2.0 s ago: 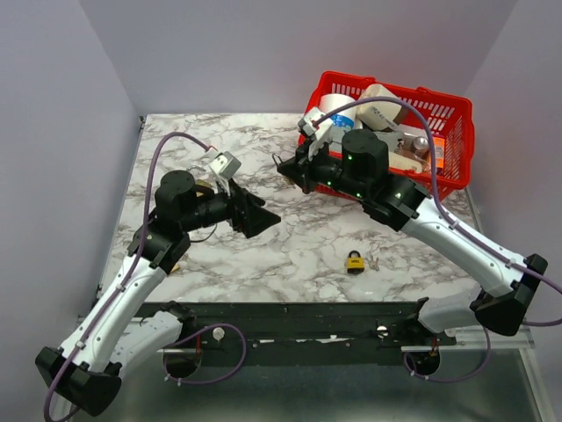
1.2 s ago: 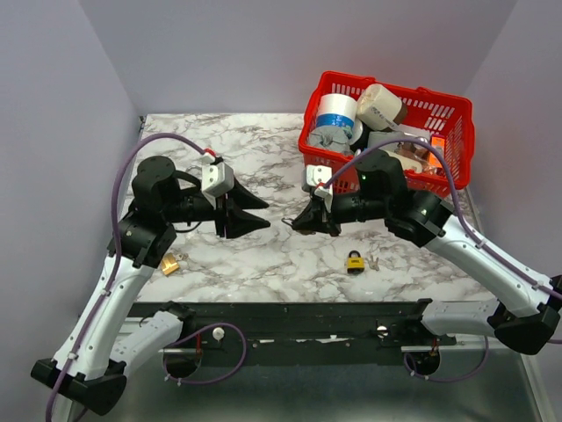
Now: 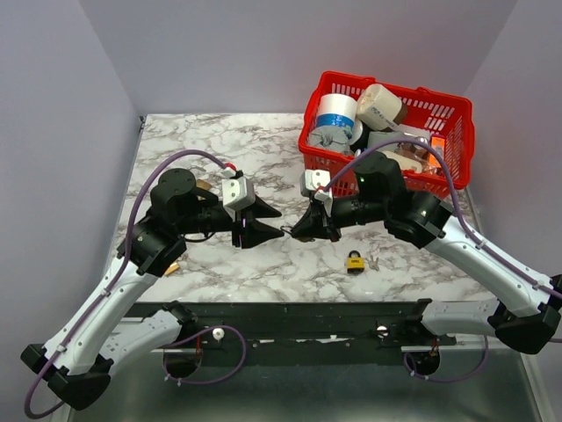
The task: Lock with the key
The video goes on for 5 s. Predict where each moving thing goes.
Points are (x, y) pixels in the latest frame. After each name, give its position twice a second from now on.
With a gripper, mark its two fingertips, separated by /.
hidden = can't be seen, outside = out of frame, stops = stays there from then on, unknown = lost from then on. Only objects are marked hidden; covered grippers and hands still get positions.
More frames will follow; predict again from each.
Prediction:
small brass padlock: (297, 234) (297, 234) (296, 229) (295, 224) (294, 222) (294, 222) (298, 228) (299, 227) (290, 205) (287, 171) (278, 173)
robot's left gripper: (282, 215)/(285, 232) (286, 222)/(287, 228) (288, 226)/(288, 226) (282, 217)/(282, 217) (284, 214)/(284, 214) (284, 214)/(284, 214) (290, 221)/(290, 221) (293, 220)/(293, 220) (257, 173)/(267, 187) (250, 182)/(264, 176) (266, 178)/(277, 171)
robot's right gripper: (291, 232)/(291, 232) (291, 233)/(291, 233) (290, 248)/(289, 220) (297, 240)/(299, 214) (296, 231)/(296, 224) (295, 231)/(295, 231) (297, 237)/(297, 237) (299, 238)/(299, 238) (293, 215)/(293, 215) (288, 182)/(288, 182) (279, 185)/(279, 185)

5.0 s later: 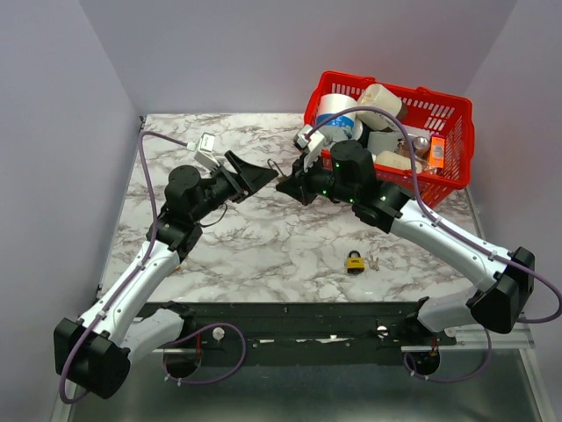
small brass padlock: (278, 173) (276, 175) (275, 176) (270, 178) (269, 177) (270, 177) (270, 178) (270, 178) (270, 181) (263, 179) (251, 183)
small silver key: hidden hidden hidden (279, 192) (280, 191) (281, 192) (281, 193) (281, 193) (283, 194) (280, 205) (306, 241)
robot's left gripper: (265, 178)/(276, 170) (275, 177)/(281, 173) (279, 176)/(281, 175) (271, 178)/(273, 175) (272, 176)/(275, 173) (273, 177)/(275, 175) (272, 178)/(274, 176) (273, 179)/(275, 177) (274, 181)/(277, 179) (265, 179)/(268, 176) (252, 182)/(256, 179)
robot's right gripper: (279, 185)/(279, 184) (276, 186)/(276, 186) (275, 187)/(277, 185) (283, 200)/(291, 187) (277, 199)/(283, 191) (279, 196)/(283, 190) (284, 198)/(288, 191) (278, 201)/(284, 191) (280, 194)/(280, 194) (282, 207)/(282, 207) (309, 243)/(309, 243)

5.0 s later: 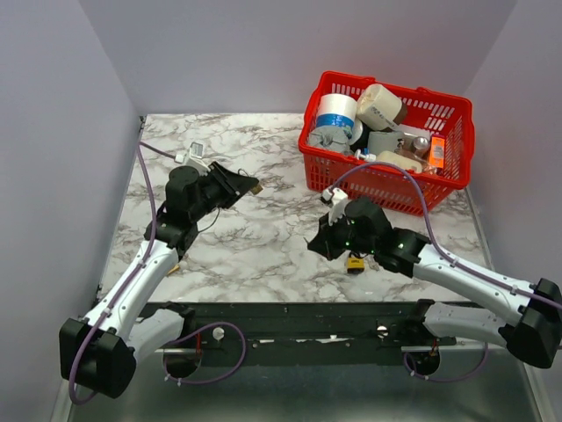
small brass padlock: (251, 183) (251, 190) (250, 197) (255, 207) (278, 233) (302, 259) (311, 263) stops
small silver key: (306, 241) hidden hidden hidden hidden (329, 267) stops
robot's left gripper: (252, 182)/(256, 179) (250, 191)/(253, 188) (251, 200)/(255, 196) (254, 205)/(257, 202) (284, 247)/(289, 245) (307, 267)/(312, 265) (311, 272)/(317, 270) (311, 264)/(318, 262) (307, 264)/(327, 258) (267, 212)/(292, 207) (178, 185)/(205, 188)
robot's right gripper: (309, 243)/(309, 243) (333, 261)/(333, 261) (330, 269)/(330, 269) (330, 269)/(335, 271) (310, 245)/(333, 249) (315, 235)/(338, 227) (321, 235)/(343, 225) (321, 236)/(344, 226) (322, 236)/(344, 226) (320, 234)/(340, 220) (311, 230)/(327, 207)

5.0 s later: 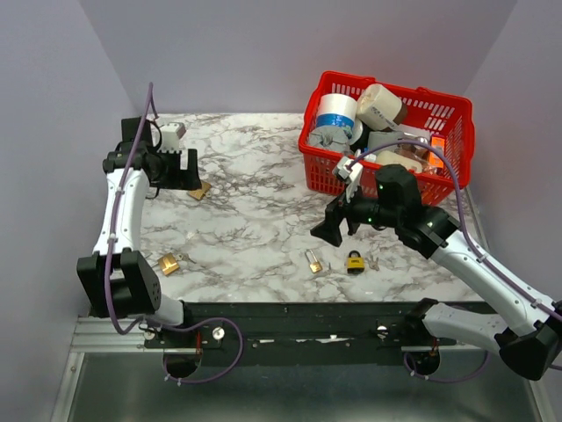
large brass padlock: (198, 185) (198, 185) (198, 185) (198, 185) (197, 191) (219, 203) (230, 173) stops
robot's left gripper: (175, 183)/(201, 186) (167, 190)/(190, 175) (184, 192)/(204, 176) (185, 196)/(205, 181) (193, 204)/(207, 191) (216, 215)/(230, 202) (224, 184)/(238, 168) (227, 189)/(236, 170) (228, 185)/(236, 166) stops
robot's right gripper: (311, 230)/(327, 207) (312, 231)/(328, 208) (310, 232)/(326, 210) (310, 231)/(326, 210) (310, 230)/(327, 210) (307, 227)/(324, 208) (266, 177)/(287, 169) (238, 185)/(261, 178) (228, 183)/(249, 176) (227, 179)/(240, 175) (230, 180)/(235, 179)

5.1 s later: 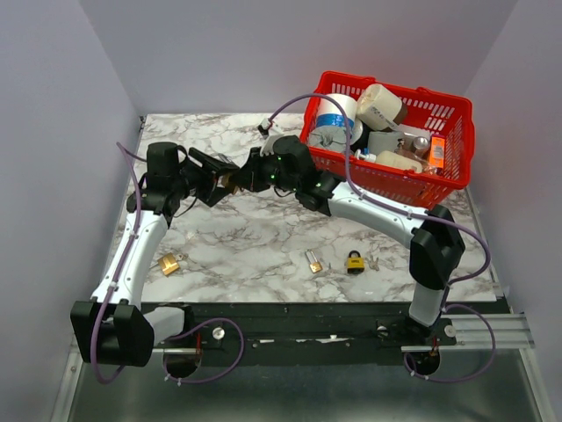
large brass padlock: (227, 177) (243, 181) (281, 201) (297, 227) (298, 236) (298, 236) (297, 234) (296, 228) (301, 230) stops
robot's left gripper: (231, 187)/(237, 167) (221, 183)/(232, 159) (213, 156)/(230, 161) (254, 191)/(261, 225) (271, 207)/(274, 232) (280, 221)/(281, 234) (278, 231)/(278, 232) (278, 232)/(278, 233) (283, 234)/(283, 235) (286, 237)/(286, 238) (293, 239)/(293, 240)
robot's right gripper: (232, 179)/(233, 179) (243, 184)/(244, 184) (296, 200)/(296, 199) (307, 230)/(307, 229) (307, 238)/(307, 236) (307, 237)/(307, 236) (308, 247)/(305, 223) (309, 254)/(305, 222) (305, 238)/(304, 229) (305, 238)/(304, 231) (306, 240)/(305, 234)

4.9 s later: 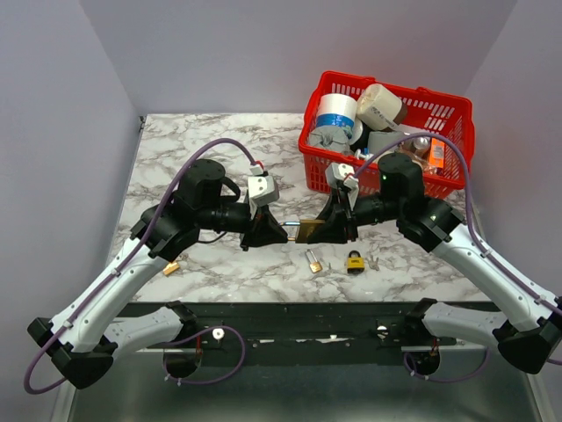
large brass padlock: (304, 231) (306, 235) (300, 234) (292, 210) (277, 182) (265, 182) (263, 184) (263, 184) (262, 185) (258, 191) (256, 197)
robot's left gripper: (291, 237)/(291, 239) (303, 239)/(303, 240) (295, 233)/(295, 234) (261, 187)/(274, 203) (241, 184)/(258, 176) (259, 191)/(271, 176) (262, 189)/(272, 175) (261, 190)/(272, 175) (262, 191)/(272, 179) (255, 199)/(267, 187) (252, 200)/(264, 187)
robot's right gripper: (305, 239)/(304, 233) (307, 245)/(306, 239) (303, 244)/(303, 239) (294, 221)/(295, 216) (277, 192)/(280, 188) (265, 192)/(268, 188) (263, 195)/(266, 191) (262, 194)/(265, 191) (262, 196)/(265, 192) (264, 199)/(274, 187) (270, 213)/(276, 204)

